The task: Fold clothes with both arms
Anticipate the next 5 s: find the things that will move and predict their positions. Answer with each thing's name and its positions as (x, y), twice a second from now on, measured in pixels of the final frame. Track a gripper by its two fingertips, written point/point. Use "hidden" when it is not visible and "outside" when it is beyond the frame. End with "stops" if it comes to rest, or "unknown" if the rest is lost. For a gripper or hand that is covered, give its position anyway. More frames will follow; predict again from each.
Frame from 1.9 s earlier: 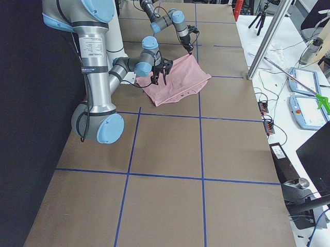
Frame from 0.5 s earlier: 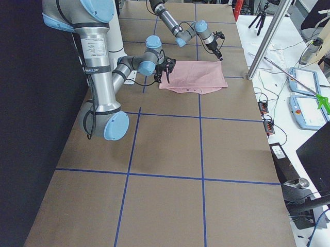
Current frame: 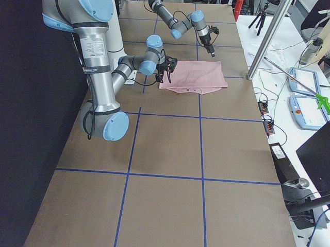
robot's left gripper: (209, 54)/(213, 58) (189, 46)/(194, 49) (169, 54)/(175, 58) (160, 58)/(167, 62) (158, 60)/(164, 64) (159, 61)/(163, 64) (161, 62)/(161, 63) (161, 61)/(162, 61) (162, 61)/(162, 61) stops
robot's right gripper: (167, 72)/(162, 82) (167, 72)/(163, 82) (167, 72)/(163, 82) (168, 72)/(163, 83) (168, 72)/(163, 83) (168, 72)/(164, 83) (169, 72)/(164, 83) (168, 75)/(163, 85) (169, 79)/(162, 87) stops

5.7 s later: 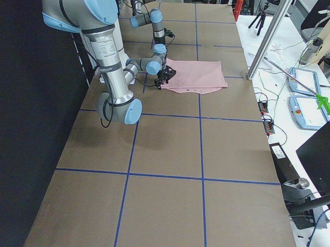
pink shirt: (193, 77) (193, 77) (194, 77) (195, 77) (191, 76) (185, 75) (182, 74) (185, 75) (190, 76) (195, 76) (200, 77)
robot's left gripper: (163, 59)/(163, 59) (164, 58)/(164, 59) (164, 58)/(164, 59) (164, 58)/(164, 58) (162, 55)/(162, 55) (153, 53)/(153, 53) (151, 51)/(151, 51) (165, 51)/(165, 51) (178, 54)/(178, 54) (205, 57)/(205, 57) (212, 50)/(216, 52)
robot's right gripper: (167, 83)/(160, 89) (166, 84)/(161, 89) (165, 85)/(164, 86) (166, 84)/(166, 84) (165, 81)/(164, 81) (154, 76)/(154, 76) (155, 75)/(155, 75) (168, 75)/(168, 75) (183, 78)/(182, 78) (207, 76)/(207, 76) (221, 79)/(217, 85)

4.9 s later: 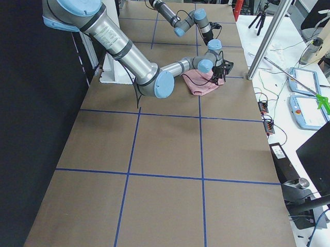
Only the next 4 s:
robot's left gripper: (212, 51)/(216, 52) (212, 45)/(218, 47) (210, 22)/(213, 26) outside/(202, 5) outside outside/(191, 2) outside/(190, 2) outside/(186, 3) outside/(186, 3)
robot's right gripper: (220, 79)/(217, 85) (231, 77)/(226, 87) (237, 95)/(237, 105) (222, 128)/(226, 143) (199, 147)/(201, 165) (196, 148)/(199, 166) (192, 153)/(193, 172) (188, 159)/(188, 178) (188, 162)/(188, 181)

